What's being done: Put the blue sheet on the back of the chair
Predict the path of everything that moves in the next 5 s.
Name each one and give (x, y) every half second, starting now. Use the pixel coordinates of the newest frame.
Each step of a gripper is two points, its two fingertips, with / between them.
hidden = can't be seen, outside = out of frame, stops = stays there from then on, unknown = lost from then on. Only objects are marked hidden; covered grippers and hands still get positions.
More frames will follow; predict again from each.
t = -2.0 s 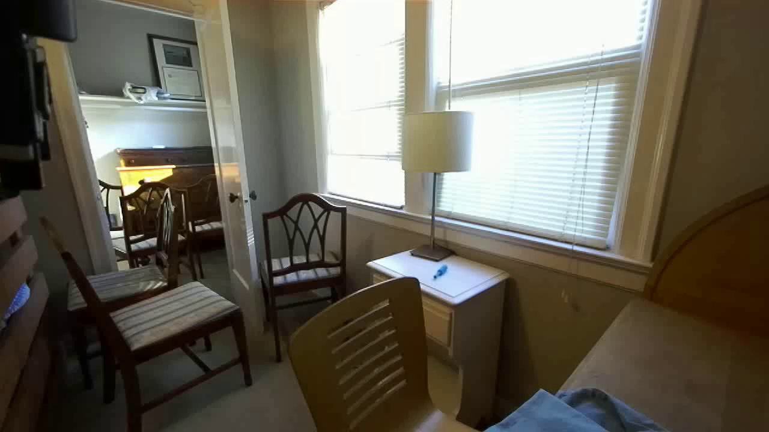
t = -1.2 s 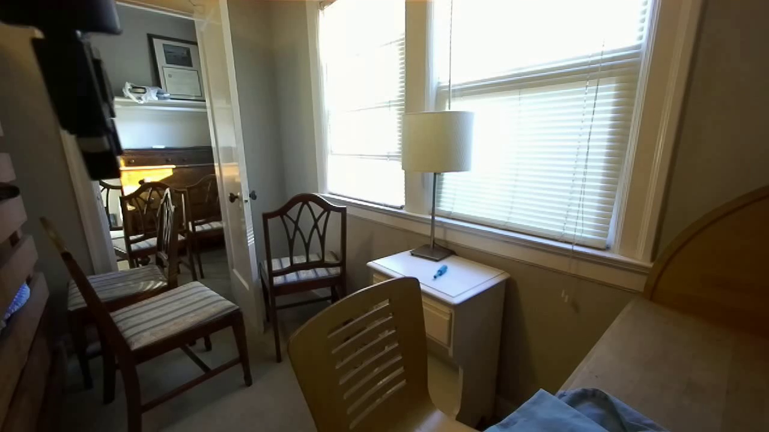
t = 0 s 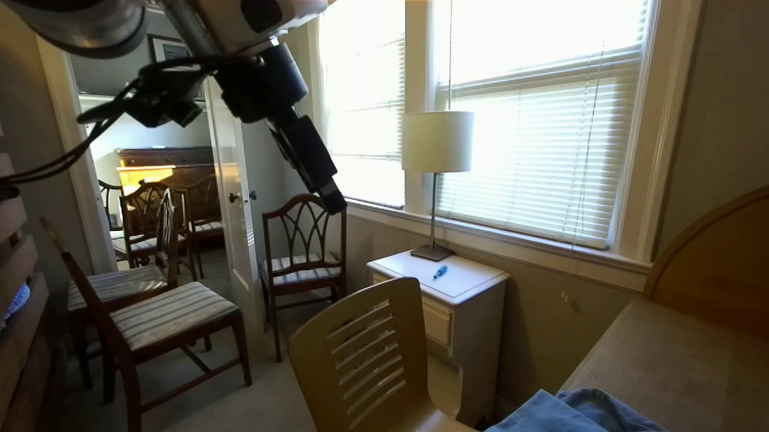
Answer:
gripper: (342, 211)/(321, 192) (458, 232)/(427, 210) (455, 248)/(441, 233) (456, 302)/(450, 287) (463, 304)/(450, 289) (486, 353)/(458, 334) (512, 375)/(474, 357) (521, 400)/(483, 379) (528, 424)/(488, 403) (536, 428)/(495, 407) outside/(498, 414)

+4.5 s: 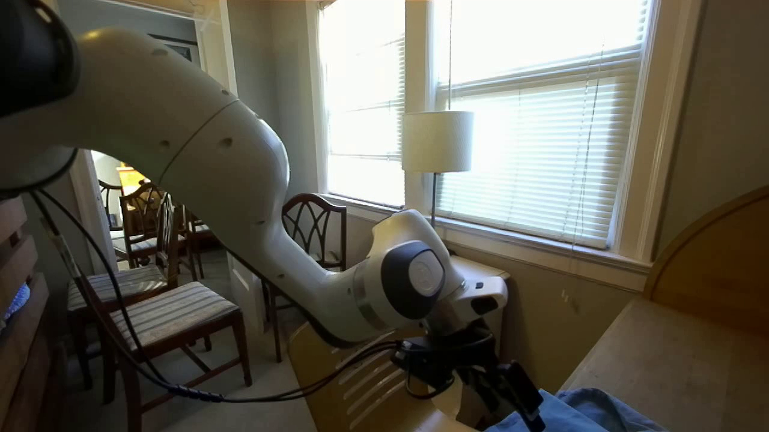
blue sheet: (574, 419) (574, 419) (574, 419) (574, 418) (567, 412) (559, 406) (544, 393) (515, 369) (487, 346) (487, 337) (447, 340)
gripper: (536, 428)/(495, 407) outside/(499, 414) (527, 430)/(489, 414) (515, 429)/(498, 422) (510, 424)/(509, 424) (517, 389)/(516, 389) (514, 295)/(514, 294) (503, 233)/(503, 233) (500, 203)/(500, 203) (485, 213)/(485, 213) (431, 196)/(431, 195)

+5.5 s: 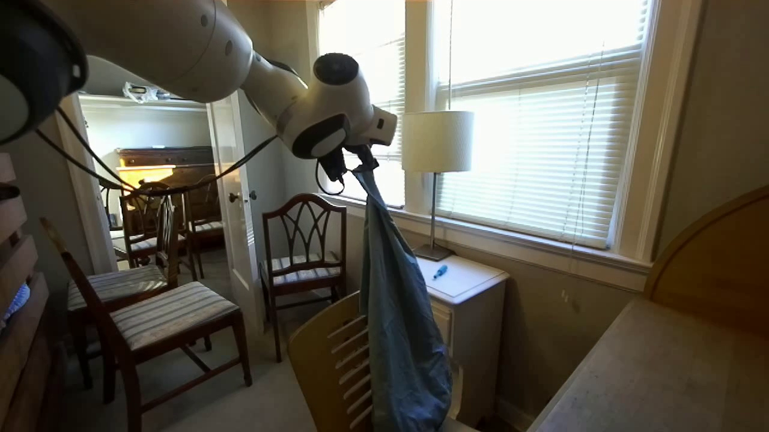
blue sheet: (400, 329) (378, 325) (369, 332) (361, 340) (353, 340) (347, 333) (341, 327) (337, 323) (336, 323) (336, 328) (336, 331)
gripper: (366, 164)/(365, 164) (316, 155)/(316, 155) (280, 156)/(279, 155) (283, 211)/(283, 211) (285, 216)/(285, 215) (284, 210)/(284, 210) (265, 175)/(264, 175) (252, 168)/(251, 168) (257, 171)/(257, 171) (259, 184)/(259, 184) (242, 212)/(242, 212)

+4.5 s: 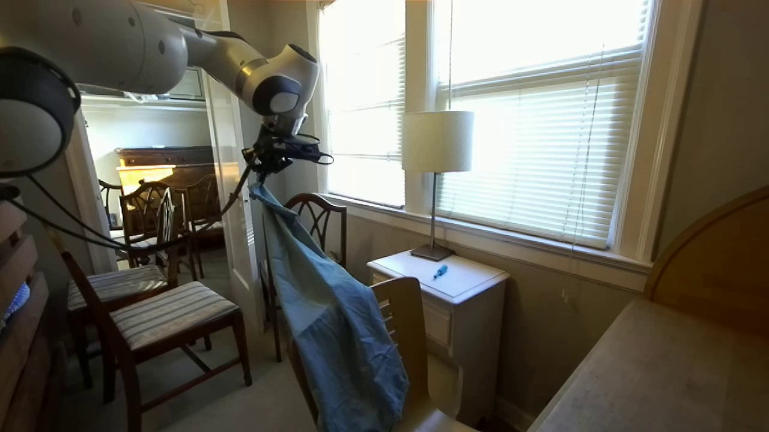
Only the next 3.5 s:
blue sheet: (336, 328) (336, 331) (335, 334) (338, 339) (340, 344) (346, 355) (351, 362) (351, 362)
gripper: (260, 183)/(260, 183) (244, 210)/(244, 210) (223, 227)/(223, 227) (254, 224)/(254, 224) (279, 234)/(279, 234) (286, 238)/(275, 238) (288, 219)/(260, 218) (292, 188)/(257, 183)

